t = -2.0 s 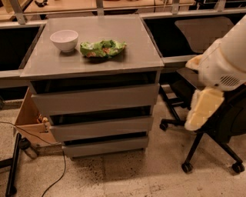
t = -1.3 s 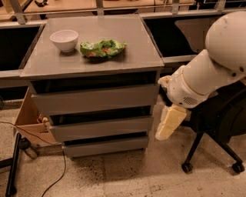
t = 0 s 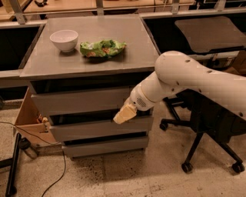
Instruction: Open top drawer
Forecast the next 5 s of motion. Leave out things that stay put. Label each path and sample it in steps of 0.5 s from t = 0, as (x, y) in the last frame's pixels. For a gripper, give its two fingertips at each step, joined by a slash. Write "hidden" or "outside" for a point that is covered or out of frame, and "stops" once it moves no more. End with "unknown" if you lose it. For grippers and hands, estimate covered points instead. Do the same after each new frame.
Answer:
robot gripper with yellow fingers: (117, 121)/(124, 106) (113, 110)/(115, 101) (109, 100)/(107, 95) (106, 95)/(104, 91) (102, 90)/(101, 86) (100, 87)/(99, 83) (101, 88)/(100, 84) (99, 85)/(98, 81) (98, 85)/(97, 81) (102, 87)/(101, 83) (106, 90)/(105, 86)

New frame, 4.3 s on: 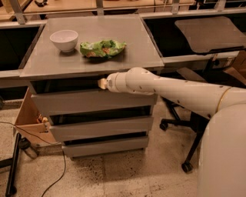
robot gripper with yellow fingers: (100, 85)/(99, 82) (105, 89)/(104, 85) (108, 91)/(106, 87) (111, 96)/(109, 92) (112, 100)/(110, 96) (113, 99)/(112, 95) (111, 95)/(110, 92) (110, 90)/(109, 86) (111, 85)/(110, 82) (113, 86)/(111, 82) (113, 88)/(112, 83)

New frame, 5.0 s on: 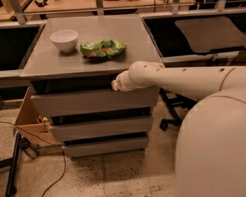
grey top drawer: (95, 98) (95, 99) (95, 100) (95, 105) (95, 110) (95, 114) (96, 119) (96, 120) stops
robot gripper with yellow fingers: (113, 88)/(112, 83) (115, 89)/(113, 84) (116, 90)/(115, 85) (117, 97)/(116, 93) (117, 105)/(115, 101) (118, 114)/(116, 110) (120, 123)/(118, 120) (123, 126)/(121, 123) (125, 122)/(122, 119) (126, 115)/(124, 112) (128, 108)/(125, 105)

